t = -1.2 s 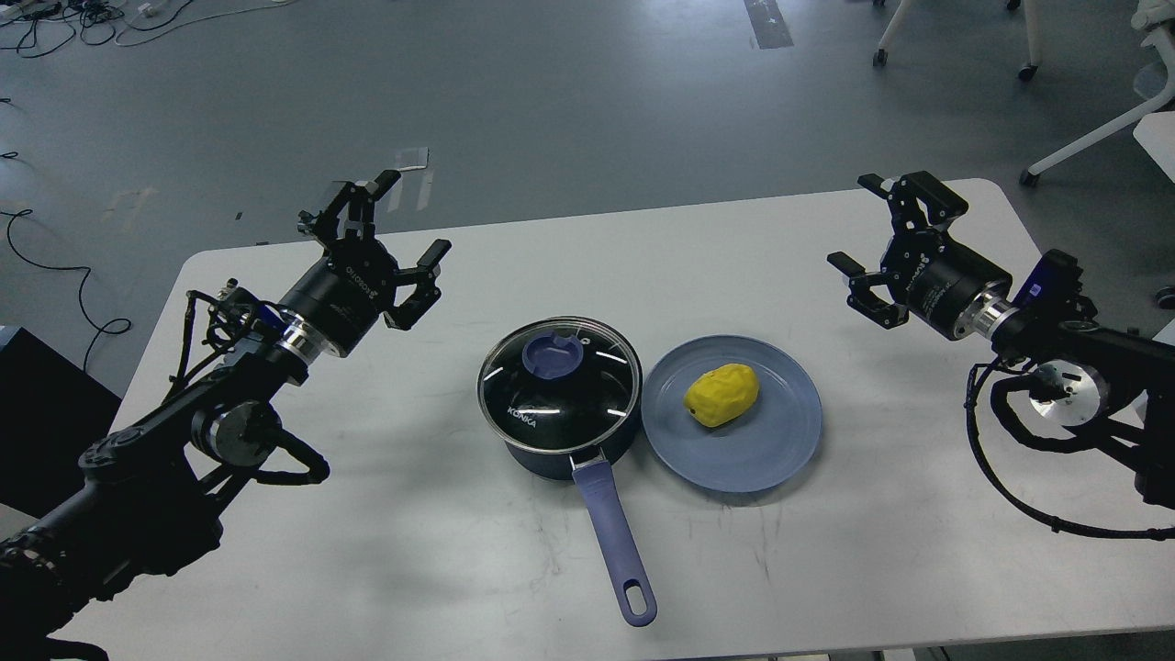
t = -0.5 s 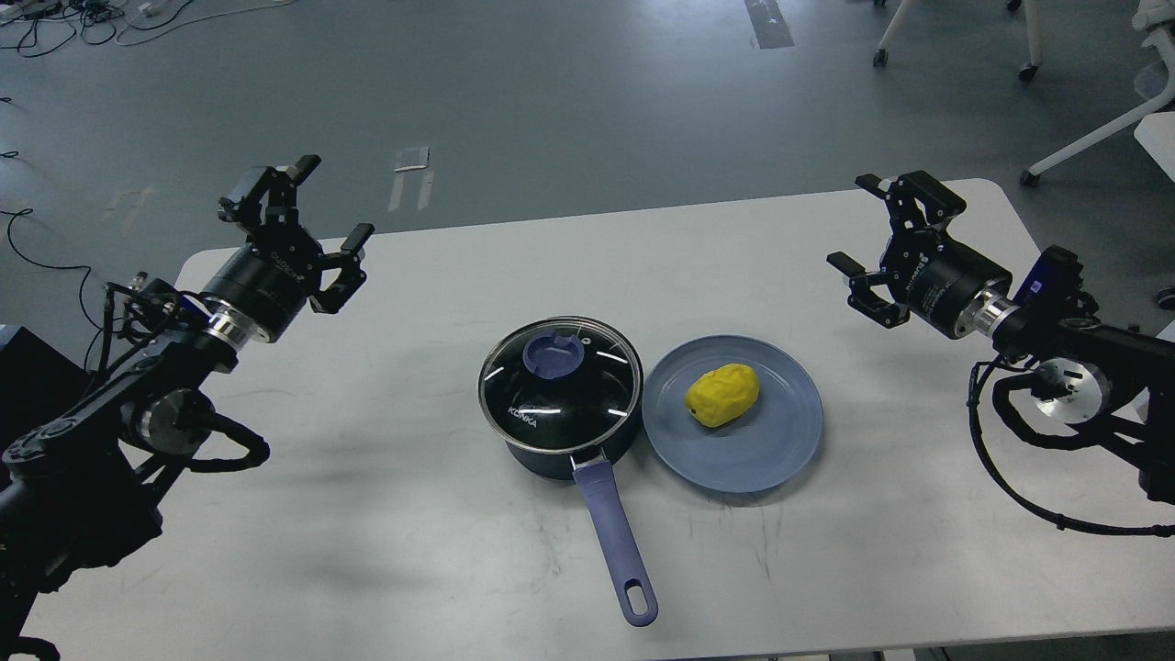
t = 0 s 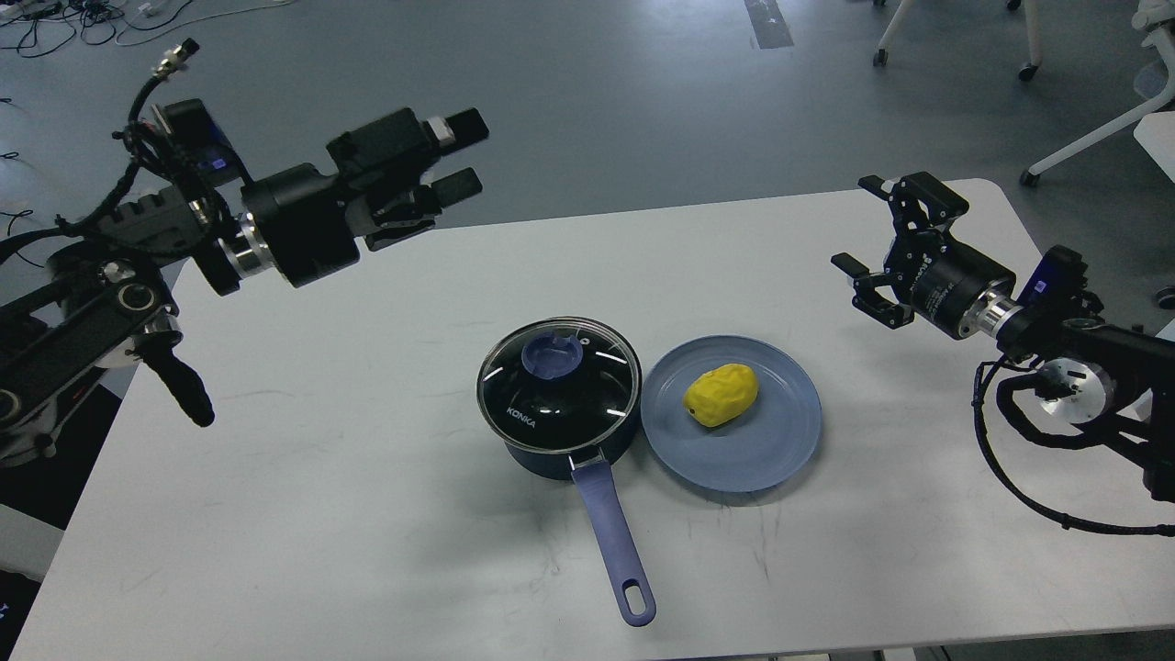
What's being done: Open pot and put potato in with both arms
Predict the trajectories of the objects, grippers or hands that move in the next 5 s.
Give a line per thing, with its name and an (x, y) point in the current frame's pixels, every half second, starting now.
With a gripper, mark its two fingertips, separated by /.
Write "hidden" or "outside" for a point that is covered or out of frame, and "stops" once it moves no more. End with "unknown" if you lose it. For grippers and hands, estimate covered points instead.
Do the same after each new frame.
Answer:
glass lid with blue knob: (560, 384) (560, 384) (560, 384) (560, 384) (554, 378) (480, 352) (324, 387) (309, 434) (319, 445) stops
robot's left gripper: (496, 127)/(489, 174) (595, 315)/(550, 265) (587, 367)/(544, 317) (590, 378)/(550, 331) (585, 365)/(564, 340) (504, 306)/(480, 278) (329, 377)/(300, 355) (326, 415)/(291, 397) (339, 417)/(283, 395) (294, 166)/(288, 221) (252, 38)/(310, 120)
robot's right gripper: (868, 178)/(839, 250) (873, 187)/(846, 258) (873, 189)/(846, 260) (874, 191)/(846, 262) (874, 190)/(847, 260) (874, 188)/(847, 259) (872, 194)/(845, 265) (868, 202)/(844, 272) (869, 199)/(844, 270) (838, 150)/(832, 218) (689, 252)/(741, 250)

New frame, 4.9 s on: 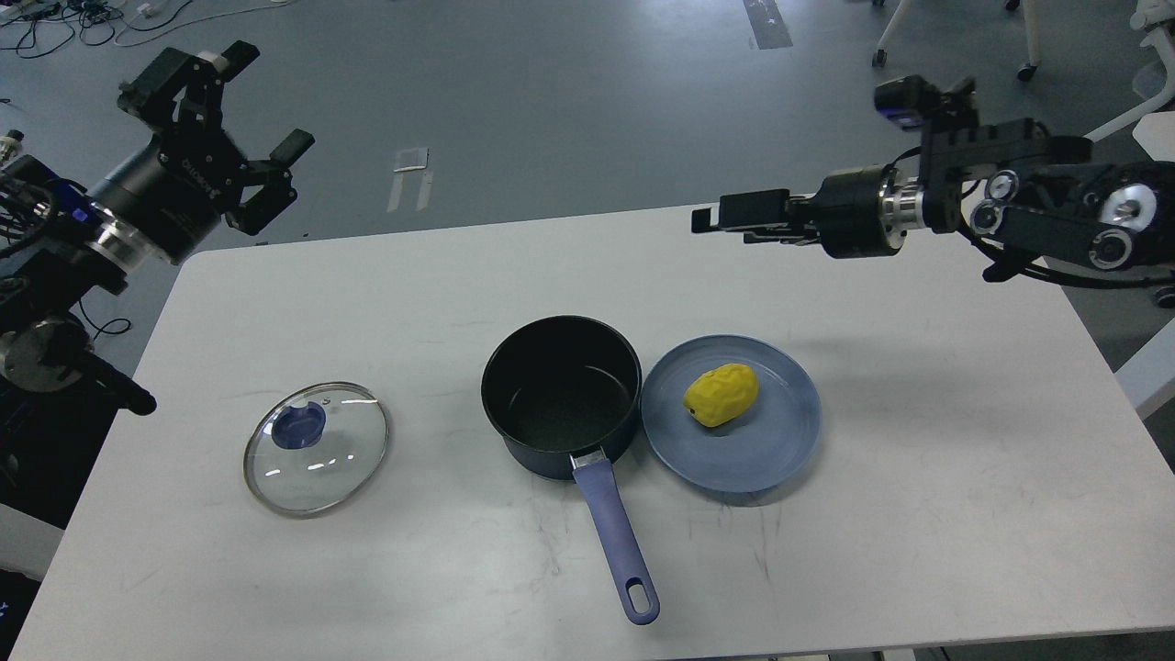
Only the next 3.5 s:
yellow potato: (722, 395) (722, 395) (722, 395) (695, 381) (644, 354) (594, 327) (567, 380) (549, 421)
robot's left gripper: (239, 37)/(297, 119) (269, 43)/(327, 124) (269, 55)/(325, 134) (264, 57)/(321, 136) stops
robot's right gripper: (702, 212)/(749, 228) (734, 386)/(765, 328) (705, 414)/(719, 347) (711, 426)/(723, 366) (717, 384)/(721, 364) (584, 334)/(598, 308) (557, 399)/(590, 347) (561, 299)/(605, 254)

